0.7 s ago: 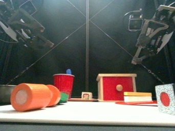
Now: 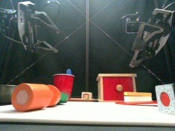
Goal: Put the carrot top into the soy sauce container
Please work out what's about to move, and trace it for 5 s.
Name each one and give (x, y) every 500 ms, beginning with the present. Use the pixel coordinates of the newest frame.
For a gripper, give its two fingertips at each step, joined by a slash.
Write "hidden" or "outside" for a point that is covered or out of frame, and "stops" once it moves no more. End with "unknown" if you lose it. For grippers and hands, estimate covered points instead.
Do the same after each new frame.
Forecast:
orange carrot top with green leaves: (56, 96) (56, 96) (56, 96) (56, 96) (56, 96) (60, 89) (63, 84) (65, 82) (67, 80) (66, 79) (65, 81)
left gripper: (58, 32)/(57, 51) (63, 50)/(53, 68) (68, 68)/(48, 84) (66, 85)/(45, 95) (66, 92)/(53, 96) (70, 87)/(64, 88) (72, 81)/(69, 81) (72, 77)/(69, 78) (71, 74)/(70, 75) (70, 74)/(69, 74) (69, 76)/(68, 76)
right gripper: (134, 50)/(131, 66) (136, 54)/(132, 69) (138, 58)/(133, 71) (139, 64)/(135, 76) (140, 66)/(136, 78) (140, 67)/(136, 79) (140, 68)/(136, 80) (140, 68)/(137, 80) stops

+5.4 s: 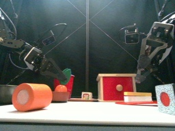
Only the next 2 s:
orange carrot top with green leaves: (63, 81) (61, 81) (59, 81) stops
left gripper: (66, 79)/(65, 78) (63, 73)/(63, 74) (57, 60)/(59, 65) (51, 46)/(56, 54) (45, 32)/(53, 43)
right gripper: (140, 69)/(137, 82) (139, 68)/(137, 81) (137, 61)/(133, 75) (134, 51)/(128, 66) (131, 40)/(123, 56)

